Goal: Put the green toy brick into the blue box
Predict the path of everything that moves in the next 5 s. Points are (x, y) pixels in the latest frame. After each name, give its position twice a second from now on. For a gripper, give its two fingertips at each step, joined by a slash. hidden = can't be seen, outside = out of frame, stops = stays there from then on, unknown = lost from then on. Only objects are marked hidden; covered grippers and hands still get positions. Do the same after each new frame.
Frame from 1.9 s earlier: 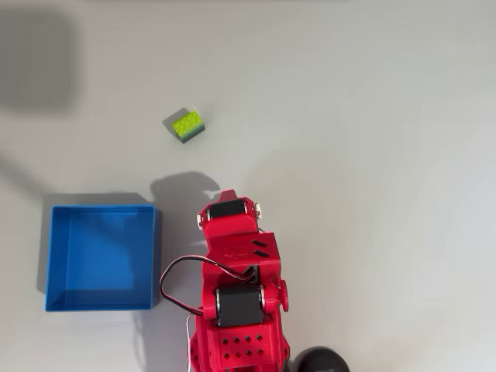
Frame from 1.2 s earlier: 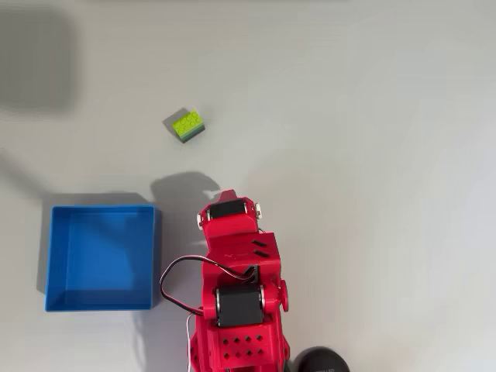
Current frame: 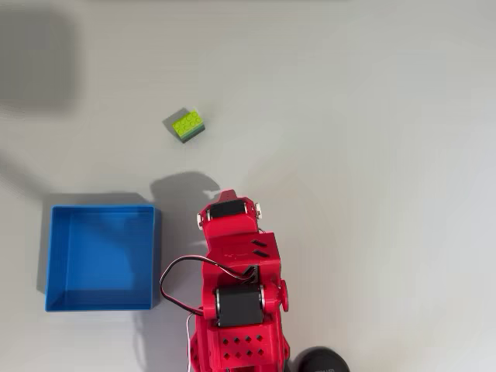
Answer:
red robot gripper: (232, 237)/(231, 231) (227, 225)/(226, 219) (221, 223)/(219, 217) (211, 202)/(206, 183) (201, 174)/(192, 142) (194, 152)/(184, 114) (192, 140)/(183, 114) (183, 136)/(175, 118) (164, 139)/(156, 120) (131, 170)/(120, 152) (111, 212)/(97, 195)

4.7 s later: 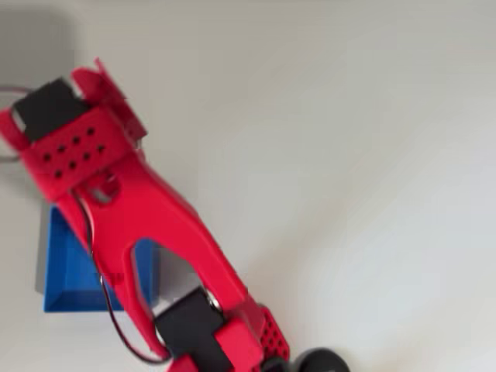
red robot gripper: (113, 195)/(100, 178) (110, 222)/(96, 206) (106, 250)/(91, 234) (102, 266)/(85, 250) (97, 267)/(75, 249) (111, 234)/(87, 214) (194, 187)/(186, 160) (231, 193)/(229, 173) (236, 223)/(236, 215) (236, 246)/(235, 240) (235, 245)/(234, 239)

